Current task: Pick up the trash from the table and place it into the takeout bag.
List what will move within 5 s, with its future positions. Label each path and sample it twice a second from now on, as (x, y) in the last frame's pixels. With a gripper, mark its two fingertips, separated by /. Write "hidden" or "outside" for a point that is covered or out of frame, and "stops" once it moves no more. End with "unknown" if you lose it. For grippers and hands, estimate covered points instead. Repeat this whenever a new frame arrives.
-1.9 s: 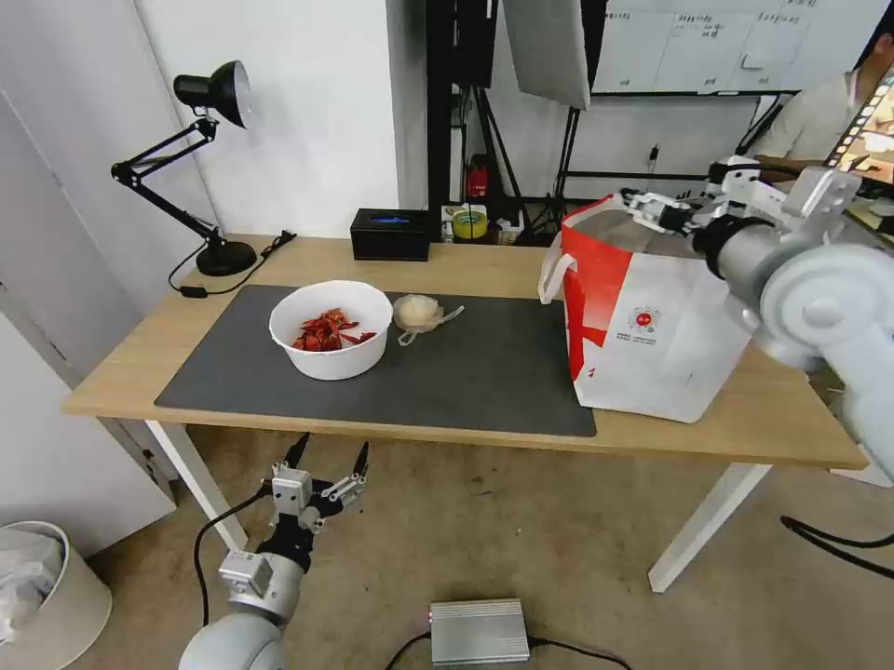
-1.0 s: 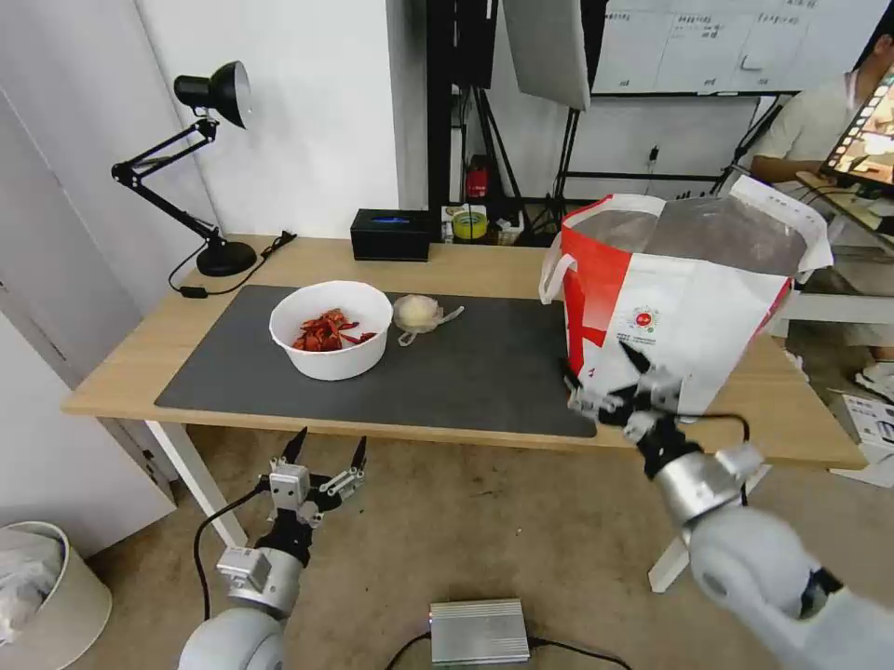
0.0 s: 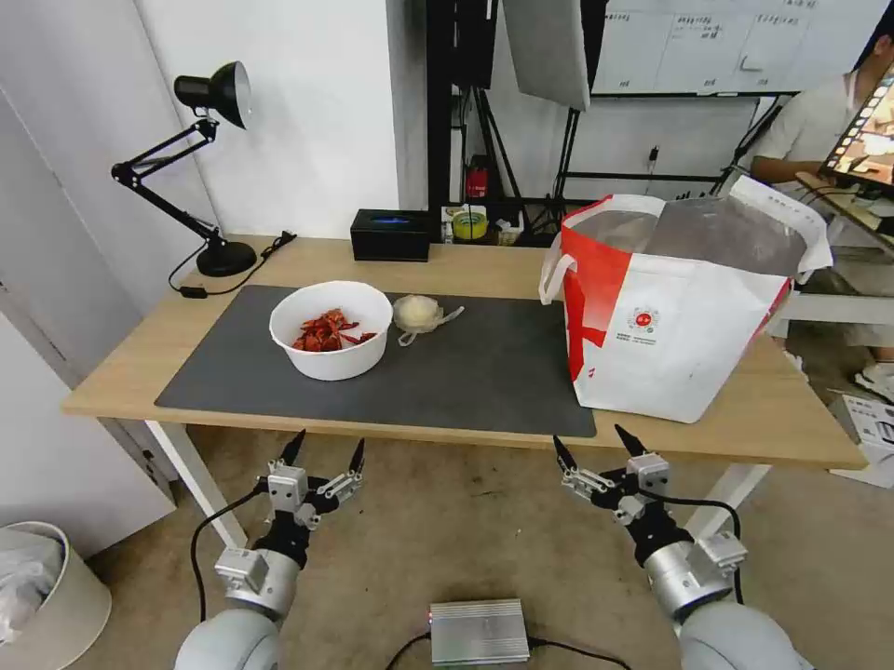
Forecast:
knotted plastic bag of beige food: (418, 314) (418, 314) (418, 314) (418, 314) (418, 314) (418, 314) (417, 314) (418, 314) (432, 319) (446, 324) (486, 294)
robot's right gripper: (616, 429)/(556, 441) (607, 419)/(548, 430) (558, 339)/(508, 351) (503, 269)/(458, 282) (460, 263)/(419, 275) (447, 281)/(409, 296) (435, 290)/(397, 307) (428, 299)/(391, 316) (423, 306)/(401, 316) (431, 309)/(428, 311) (477, 335)/(474, 336)

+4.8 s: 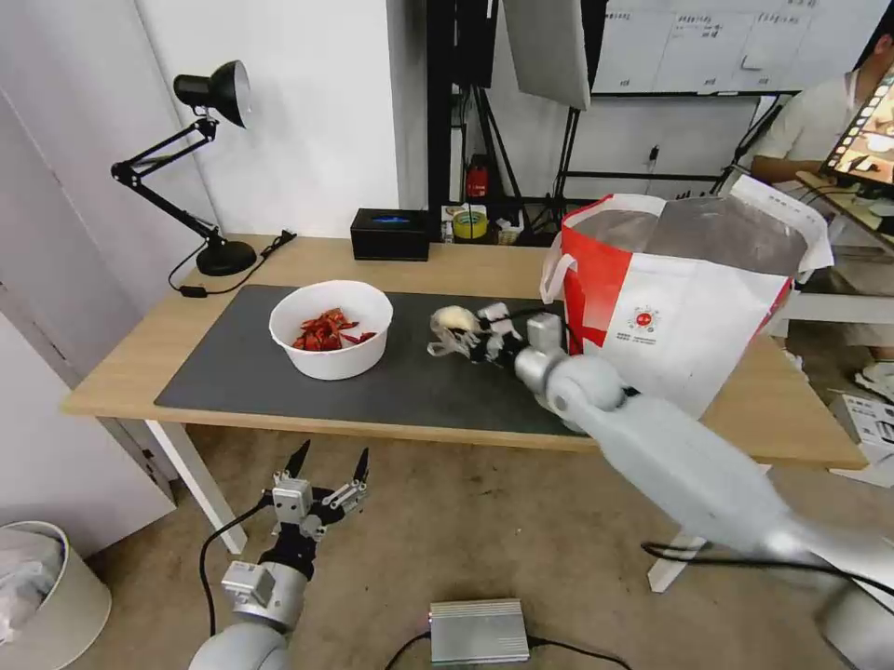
knotted plastic bag of beige food: (454, 327) (533, 245) (603, 182) (633, 194) (658, 204) hidden hidden hidden hidden hidden hidden
robot's left gripper: (306, 445)/(367, 451) (321, 446)/(382, 455) (324, 450)/(385, 458) (321, 448)/(382, 456) (323, 448)/(383, 457) (323, 450)/(384, 458) (321, 450)/(382, 458) (282, 451)/(346, 454) stops
robot's right gripper: (450, 325)/(447, 326) (515, 292)/(511, 294) (615, 160)/(610, 161) (668, 189)/(663, 189) (669, 206)/(651, 207) (691, 206)/(634, 210) (682, 196)/(613, 201) (595, 249)/(534, 268) (590, 372)/(530, 391) (602, 401)/(540, 414) (615, 423)/(552, 430)

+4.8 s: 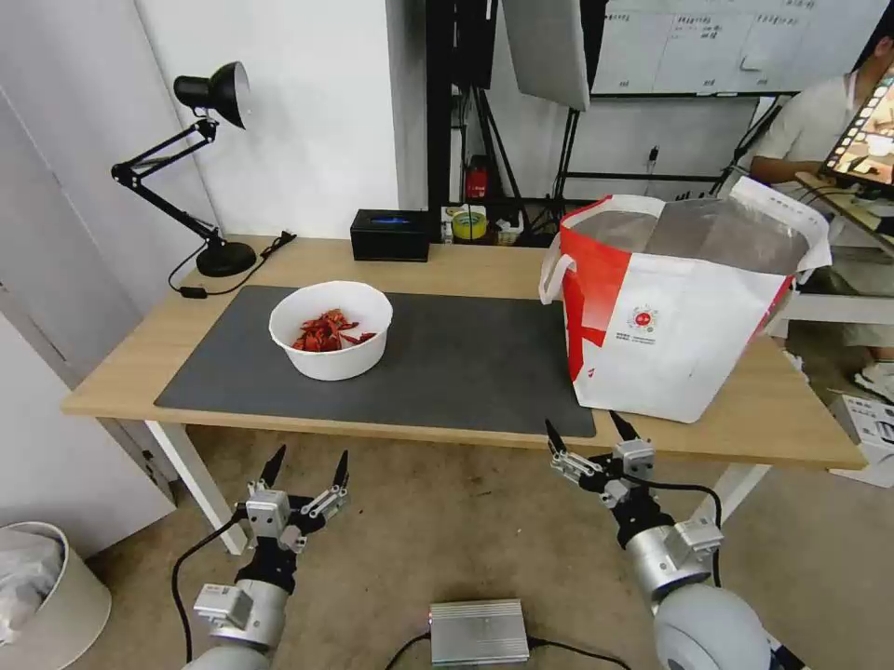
white bowl of crayfish shells: (331, 329) (331, 329) (331, 329) (331, 329) (331, 329) (331, 329) (331, 329) (331, 331) (331, 334) (341, 315) (366, 260)
robot's left gripper: (282, 450)/(347, 454) (281, 449)/(346, 453) (271, 430)/(335, 431) (224, 356)/(282, 344) (242, 327)/(291, 309) (243, 331)/(291, 316) (257, 334)/(304, 320) (263, 336)/(302, 326) (276, 337)/(289, 334) (289, 311)/(289, 311) (308, 243)/(309, 243)

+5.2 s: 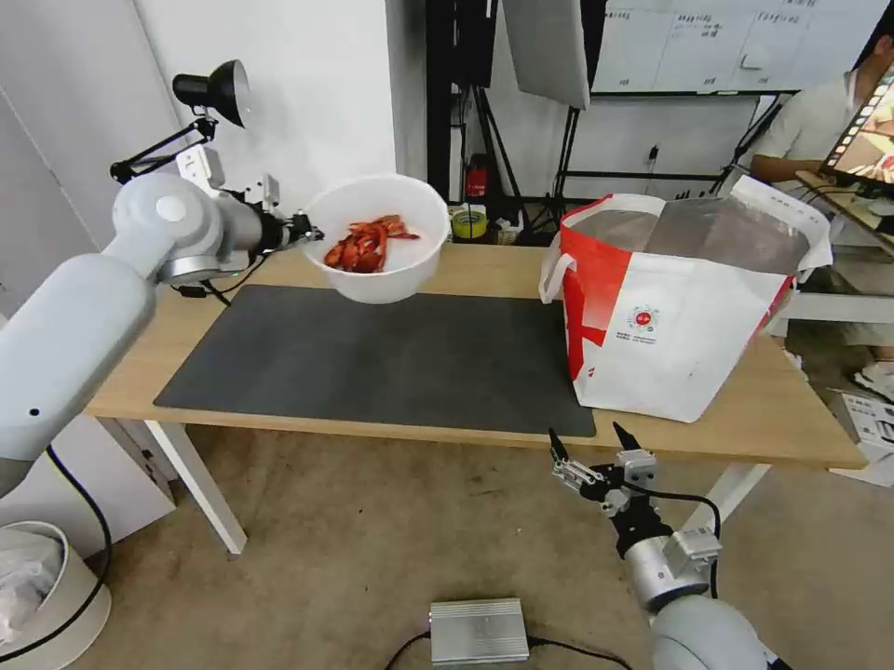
white bowl of crayfish shells: (376, 239) (446, 204) (515, 169) (578, 149) (625, 159) (650, 178) (656, 190) (657, 194) (659, 197) hidden hidden
robot's left gripper: (328, 231)/(328, 231) (368, 206)/(368, 206) (446, 160)/(447, 159) (509, 148)/(510, 148) (554, 151)/(554, 151) (578, 173)/(579, 173) (581, 194)/(581, 193) (577, 176)/(577, 176) (590, 194)/(590, 194) (616, 216)/(616, 216) (603, 228)/(625, 229)

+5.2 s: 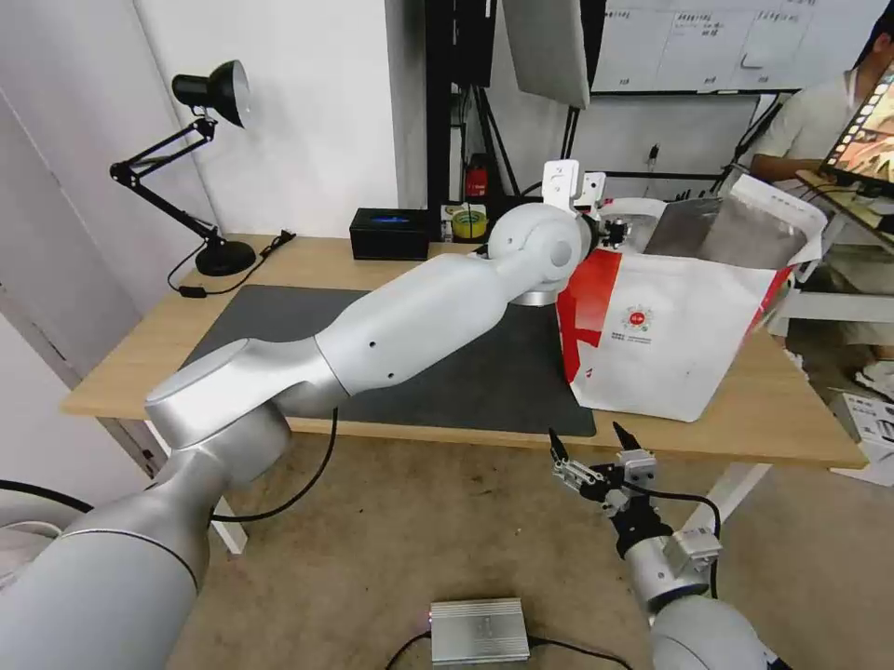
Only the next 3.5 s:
robot's left gripper: (594, 226)/(630, 226) (530, 194)/(595, 196) (404, 214)/(463, 220) (291, 273)/(352, 280) (239, 351)/(303, 356) (229, 396)/(292, 399) stops

